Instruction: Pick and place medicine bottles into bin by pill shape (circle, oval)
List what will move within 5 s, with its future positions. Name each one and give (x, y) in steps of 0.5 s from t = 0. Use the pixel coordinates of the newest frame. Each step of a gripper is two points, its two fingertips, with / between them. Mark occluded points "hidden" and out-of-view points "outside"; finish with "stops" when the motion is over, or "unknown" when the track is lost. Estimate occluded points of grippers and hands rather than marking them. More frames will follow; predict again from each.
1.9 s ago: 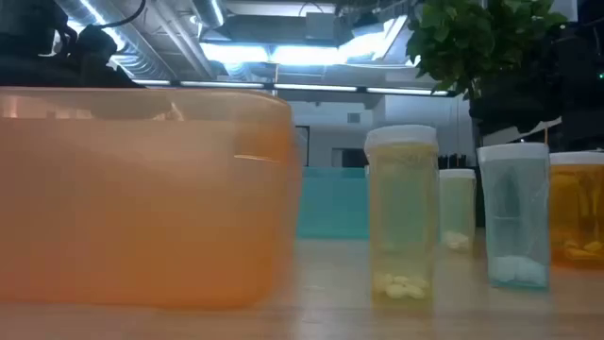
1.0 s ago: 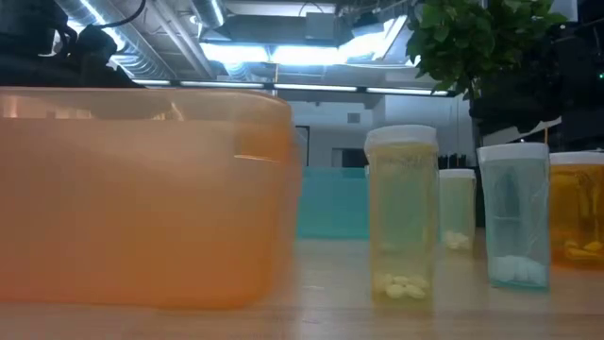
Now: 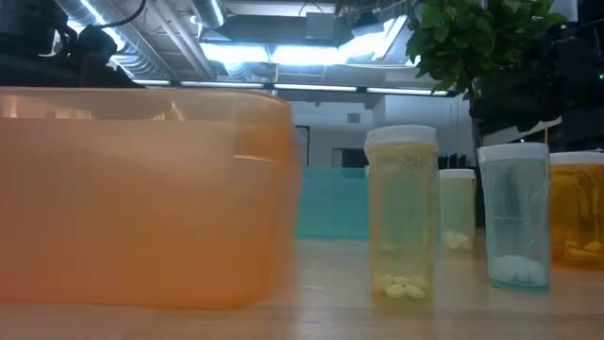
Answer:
robot's left gripper: (171, 106)/(171, 102) (171, 106)/(171, 102) (171, 106)/(171, 102) (171, 106)/(171, 102) (171, 106)/(171, 102) (171, 107)/(171, 102) (172, 94)/(173, 86) (173, 82)/(172, 71) stops
robot's right gripper: (475, 106)/(472, 114) (475, 106)/(472, 114) (475, 104)/(472, 114) (476, 103)/(472, 114) (475, 97)/(471, 111) (475, 98)/(471, 111) (477, 59)/(472, 74) outside outside outside outside

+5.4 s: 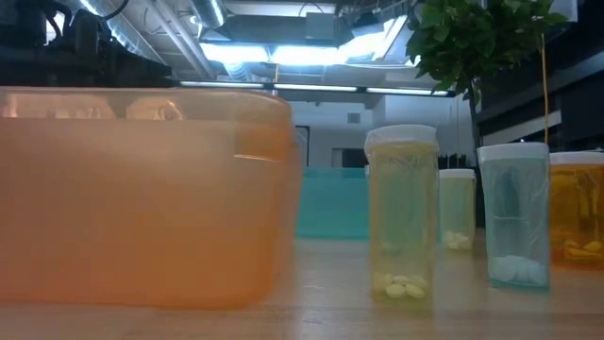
robot's right gripper: outside outside outside outside outside outside outside/(602, 197) (592, 204)/(571, 199) (579, 202)/(561, 196) (556, 207)/(545, 198) (544, 213)/(539, 206)

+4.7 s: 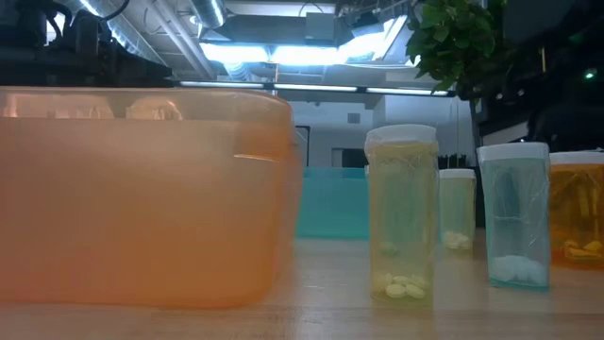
small amber pill bottle: hidden hidden hidden (426, 126) (376, 164) (376, 187) hidden hidden hidden hidden hidden
robot's right gripper: (549, 215)/(542, 204) (555, 215)/(549, 210) (522, 178)/(520, 177) (393, 83)/(402, 91) (368, 168)/(378, 170) (366, 191)/(376, 192) (366, 191)/(377, 192) (365, 191)/(376, 192) (360, 189)/(377, 192) (349, 127)/(367, 137) (566, 67)/(538, 83)

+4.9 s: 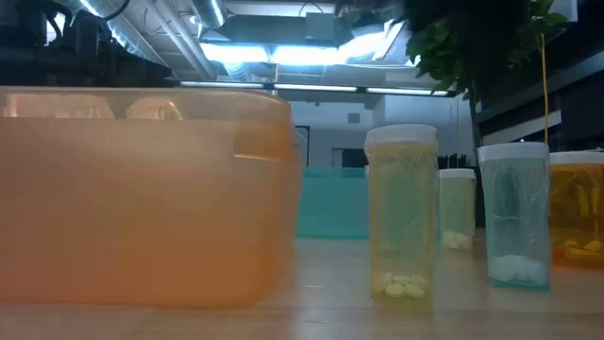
small amber pill bottle: hidden hidden hidden hidden hidden hidden hidden hidden (523, 96) (407, 86) hidden
robot's right gripper: (510, 83)/(499, 97) outside outside outside outside outside outside outside (570, 110)/(567, 103) (371, 95)/(376, 100) (322, 173)/(328, 174)

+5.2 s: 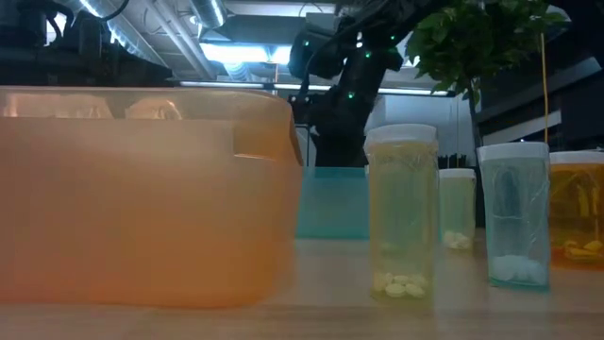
amber bottle with oval pills: (579, 211) (579, 211) (579, 211) (579, 211) (579, 211) (579, 211) (579, 211) (574, 210) (566, 210) (565, 209) (517, 184)
robot's right gripper: (313, 190)/(319, 191) (312, 187)/(320, 189) (315, 131)/(326, 139) (422, 37)/(410, 57) outside/(570, 85) outside/(601, 195) outside/(565, 209) outside/(531, 200) (602, 180)/(515, 190) (595, 195)/(505, 202) (577, 193)/(513, 204)

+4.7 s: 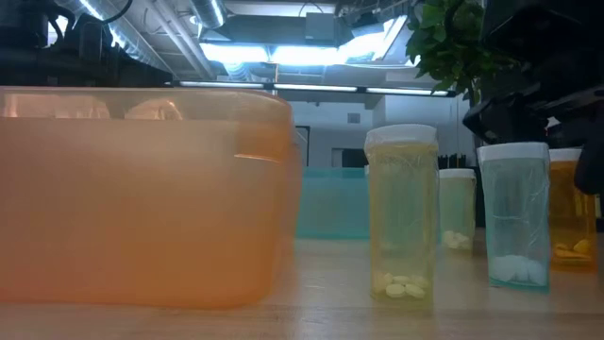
amber bottle with oval pills: (565, 209) (484, 168) (403, 127) (348, 130) (330, 201) stops
robot's right gripper: (595, 195)/(506, 202) (587, 177)/(522, 191) (392, 28)/(381, 43) (329, 142)/(333, 147) (310, 179)/(319, 181) (320, 128)/(330, 138) (521, 72)/(499, 84) outside outside outside outside

